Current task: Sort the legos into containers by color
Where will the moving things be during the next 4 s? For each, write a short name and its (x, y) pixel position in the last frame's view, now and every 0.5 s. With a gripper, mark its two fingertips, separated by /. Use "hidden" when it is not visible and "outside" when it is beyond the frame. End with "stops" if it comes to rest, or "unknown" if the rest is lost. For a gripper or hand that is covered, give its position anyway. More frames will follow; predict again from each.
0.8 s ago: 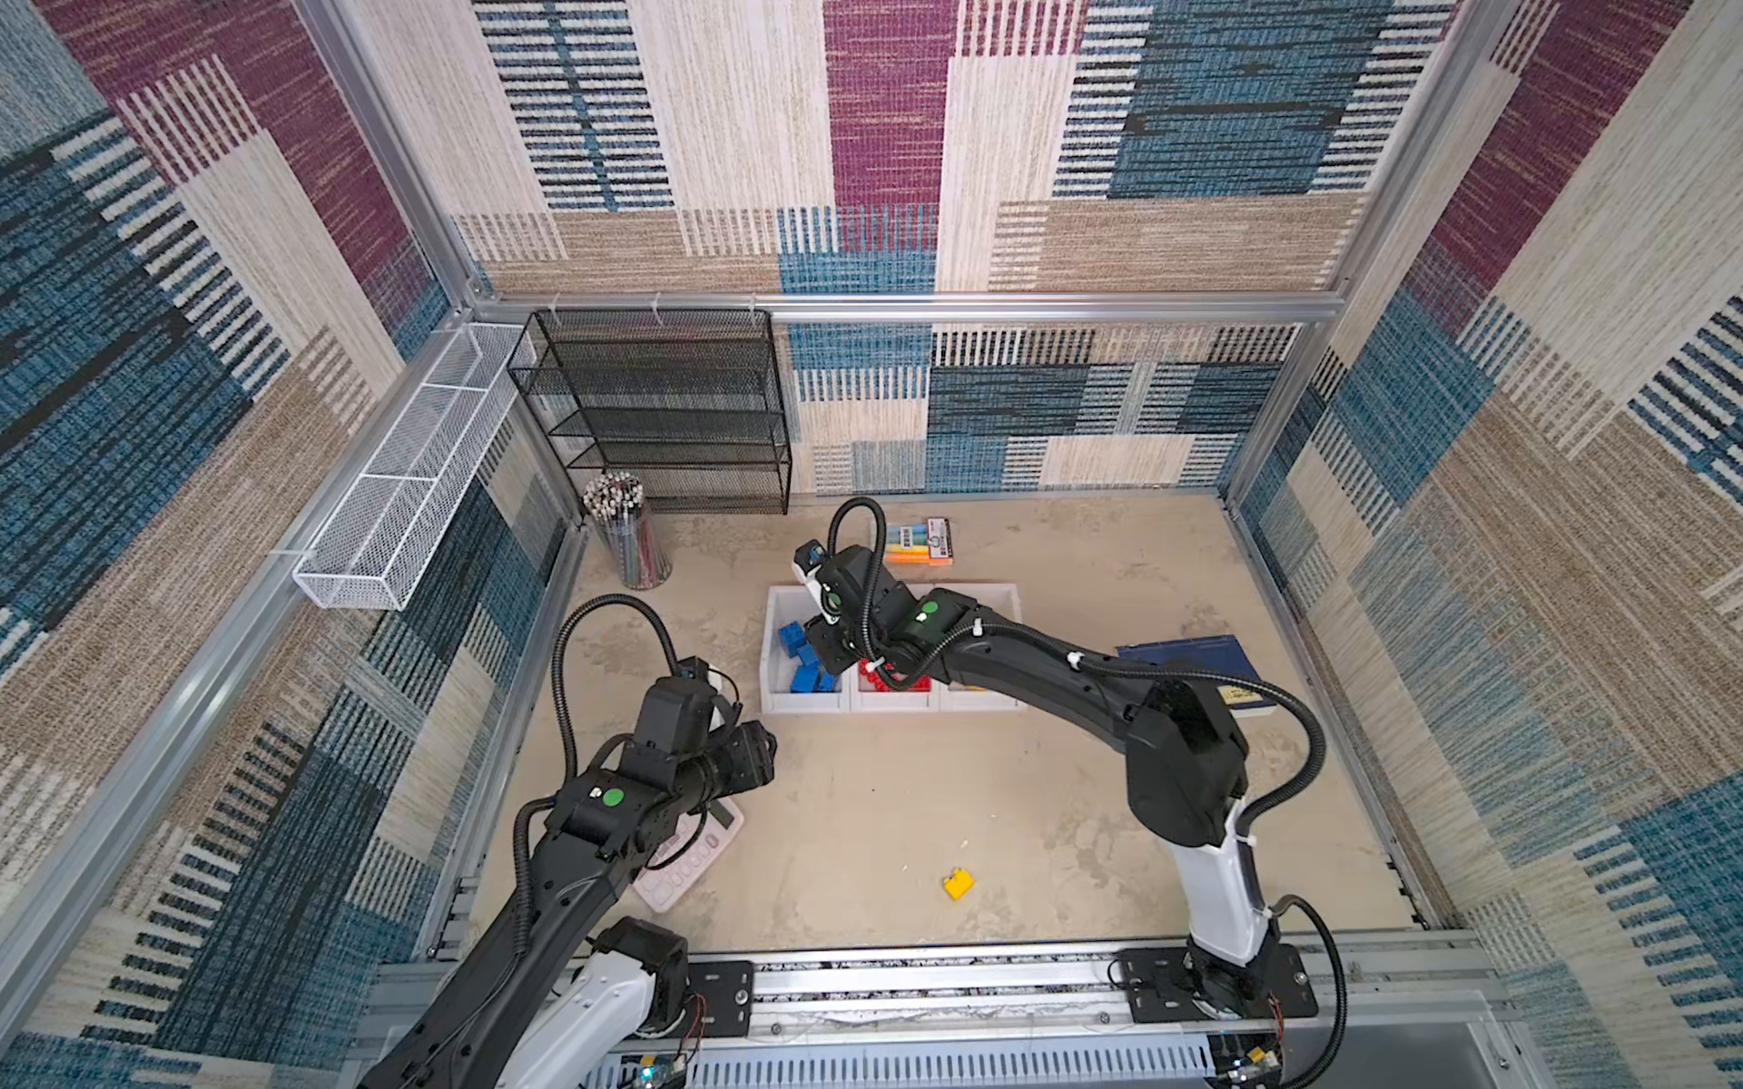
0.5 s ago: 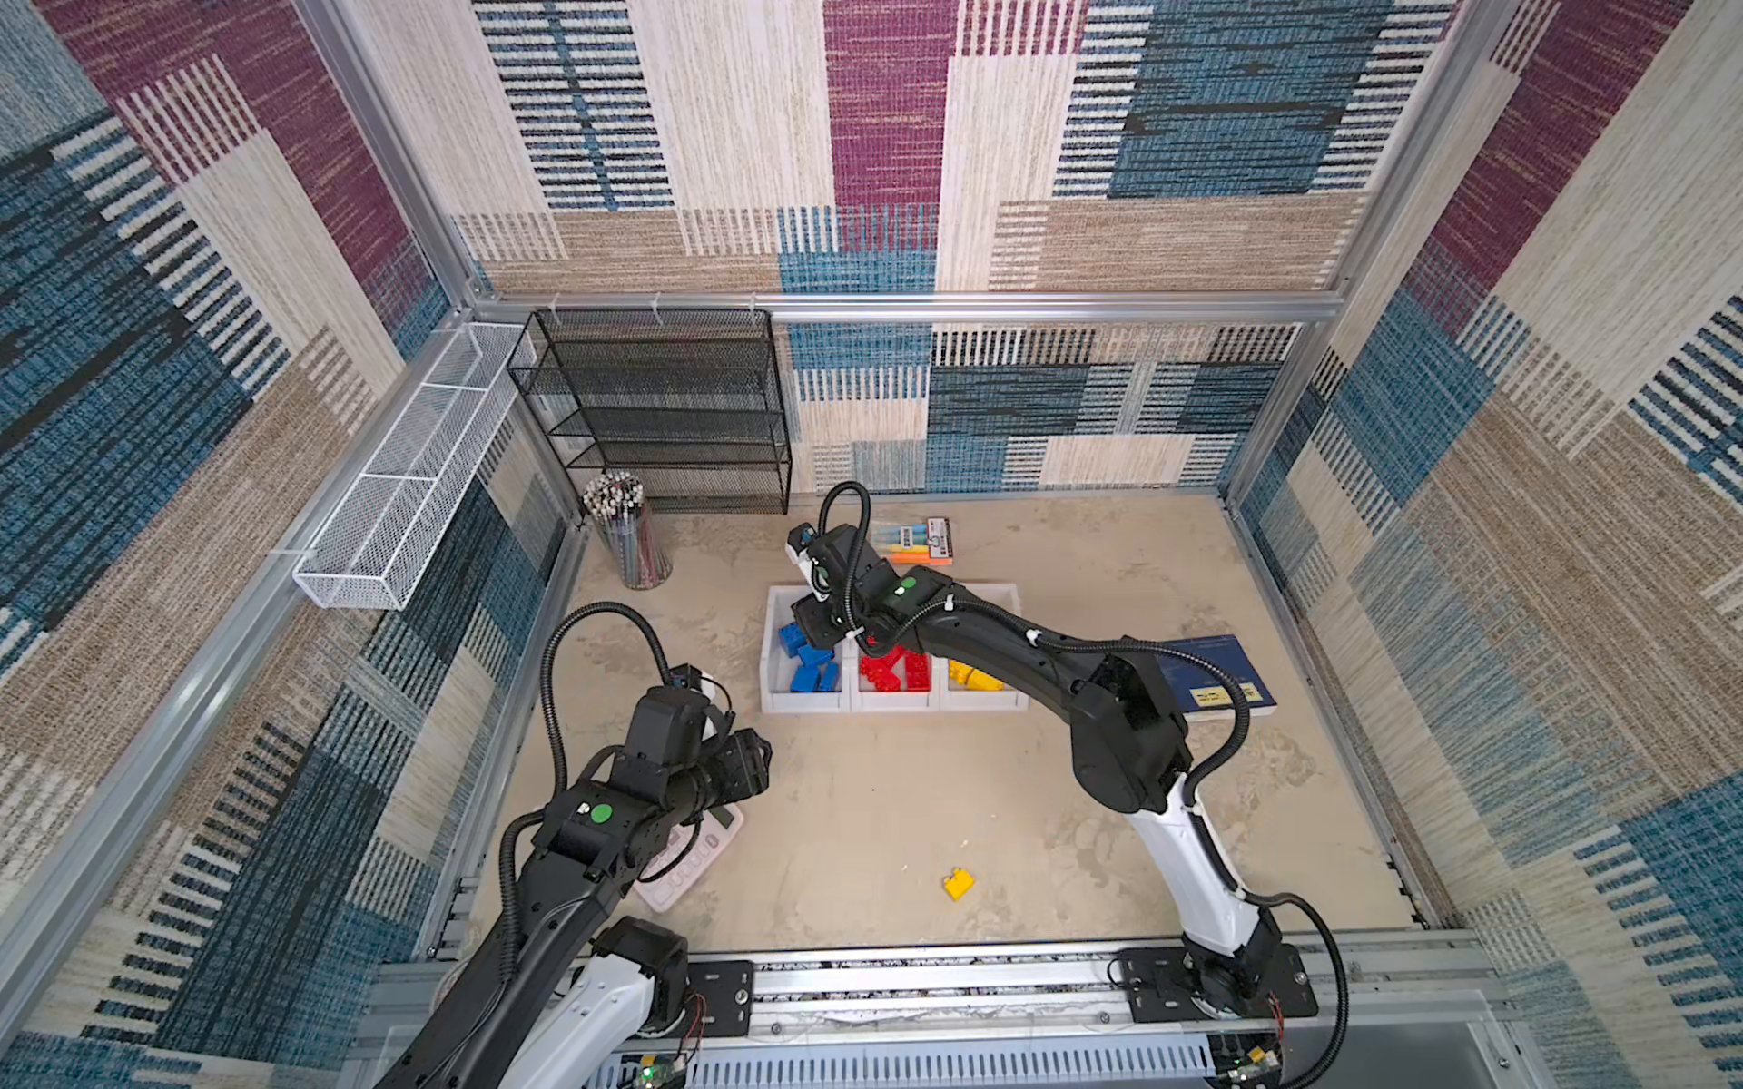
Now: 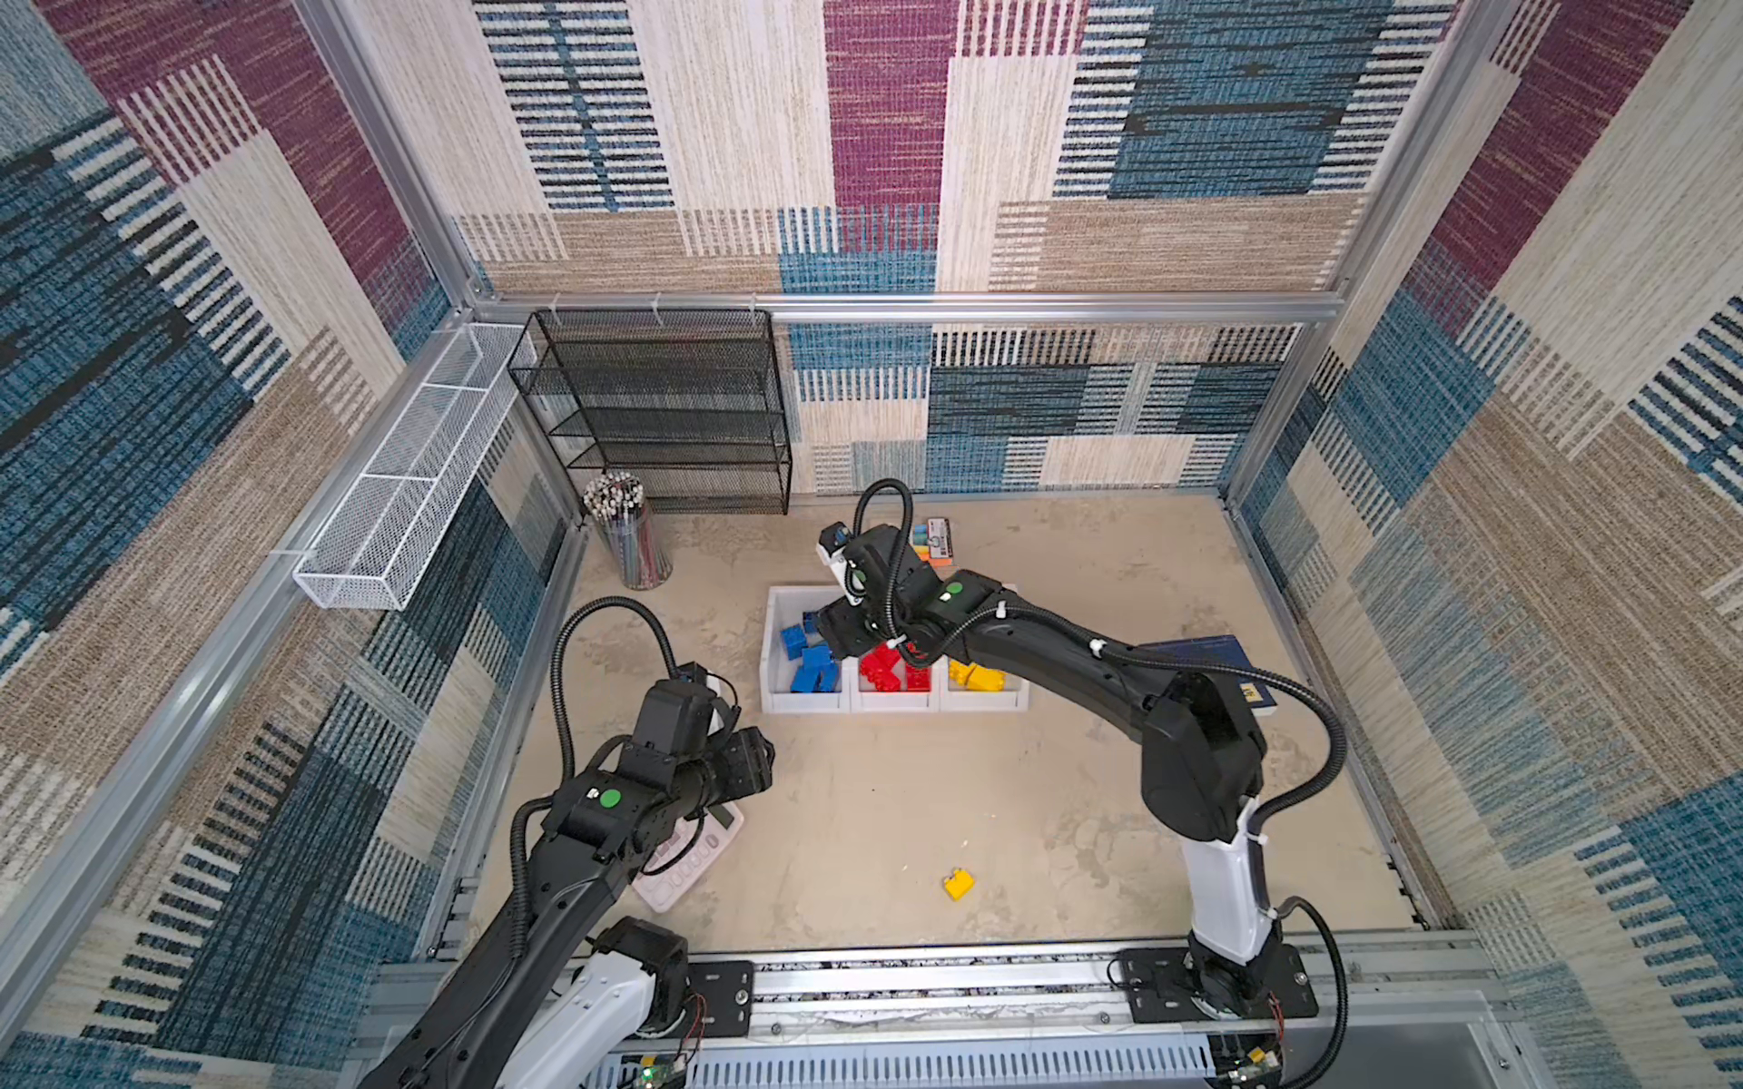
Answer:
yellow lego brick: (959, 885) (959, 885) hidden hidden hidden hidden (959, 623) stops
robot's left gripper: (726, 763)/(771, 750) (731, 762)/(776, 749) (736, 764)/(780, 751) (737, 764)/(781, 752) (736, 754)/(779, 742) (719, 732)/(765, 722) (669, 723)/(725, 718) (640, 692)/(710, 683) (661, 650)/(725, 648)
robot's right gripper: (819, 626)/(864, 599) (924, 766)/(970, 737) (950, 887)/(991, 856) (951, 895)/(974, 877) (949, 709)/(973, 700) (947, 620)/(1009, 606) (1098, 615)/(1176, 615) (1158, 653)/(1230, 669) (1121, 636)/(1189, 637)

